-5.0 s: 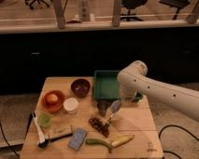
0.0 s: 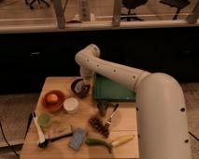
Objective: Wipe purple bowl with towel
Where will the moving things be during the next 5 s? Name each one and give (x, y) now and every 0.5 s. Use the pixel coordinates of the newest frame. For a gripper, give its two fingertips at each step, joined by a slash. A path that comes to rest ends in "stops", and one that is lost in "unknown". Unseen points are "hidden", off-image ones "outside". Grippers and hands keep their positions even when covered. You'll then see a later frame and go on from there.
small blue-gray towel: (79, 86) (79, 87) (78, 88) (79, 89) (79, 90) (80, 88) (78, 84) (77, 86) (81, 88) (84, 85) (78, 83)
robot's right gripper: (88, 82)/(88, 81) (87, 82)/(87, 81) (87, 83)/(86, 82) (87, 85)/(86, 84) (87, 85)/(86, 84) (88, 83)/(87, 82) (87, 78)/(87, 77) (80, 81)/(80, 80) (87, 83)/(87, 82) (92, 81)/(92, 80) (85, 78)/(85, 77)

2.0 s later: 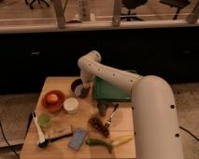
small blue-gray towel: (79, 90) (80, 88) (78, 84) (77, 86) (81, 88) (84, 85) (78, 83) (80, 85) (82, 85) (83, 86) (79, 88)
robot's right gripper: (87, 85)/(86, 84) (88, 83)/(87, 82) (87, 78)/(87, 77) (80, 81)/(80, 80) (87, 83)/(87, 82) (92, 81)/(92, 80) (85, 78)/(85, 77) (83, 81)/(82, 80) (89, 83)/(88, 82) (90, 80)/(90, 79) (83, 81)/(82, 81)

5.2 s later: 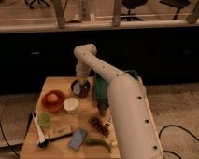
small blue-gray towel: (77, 88) (79, 90) (82, 87) (80, 88) (79, 88) stops
robot's right gripper: (83, 83)/(82, 82) (86, 85)/(86, 84) (88, 82)/(87, 81) (84, 82)/(83, 81) stops

